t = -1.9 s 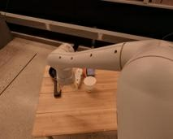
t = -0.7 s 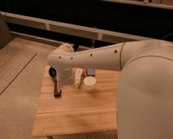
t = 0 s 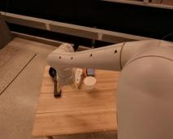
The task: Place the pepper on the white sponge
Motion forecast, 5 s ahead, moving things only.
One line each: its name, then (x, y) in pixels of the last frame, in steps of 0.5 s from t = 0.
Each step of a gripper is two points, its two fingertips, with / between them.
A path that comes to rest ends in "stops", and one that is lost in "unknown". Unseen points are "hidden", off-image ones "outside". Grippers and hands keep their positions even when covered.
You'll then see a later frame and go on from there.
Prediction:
robot's right gripper: (61, 91)/(78, 89) (61, 82)/(78, 79) (63, 73)/(79, 68) (69, 66)/(85, 64) (77, 62)/(92, 62) (78, 64)/(92, 64) (80, 70)/(94, 72) (83, 70)/(96, 72) (84, 71)/(97, 72) (85, 77)/(98, 79) (86, 73)/(98, 75)

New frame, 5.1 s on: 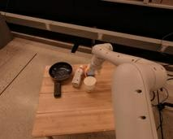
blue-grey sponge: (91, 71) (91, 71) (91, 71) (91, 71) (91, 71) (91, 71) (91, 71) (91, 71) (93, 71) (94, 71) (95, 71)
robot's right gripper: (86, 73)/(98, 75) (84, 75)/(96, 77) (84, 72)/(96, 74) (83, 73)/(94, 75) (85, 74)/(97, 75) (82, 76)/(94, 78) (85, 77)/(92, 77) (88, 76)/(89, 77) (88, 77)/(89, 77) (88, 74)/(89, 74) (89, 73)/(90, 73)

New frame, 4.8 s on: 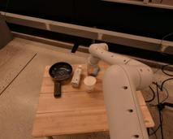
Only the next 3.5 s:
robot's right gripper: (88, 73)/(89, 73) (91, 71)/(92, 71) (94, 70)/(95, 71) (95, 72)/(96, 72) (94, 71)/(95, 71) (90, 72)/(97, 73) (86, 71)/(100, 73) (86, 71)/(101, 73)

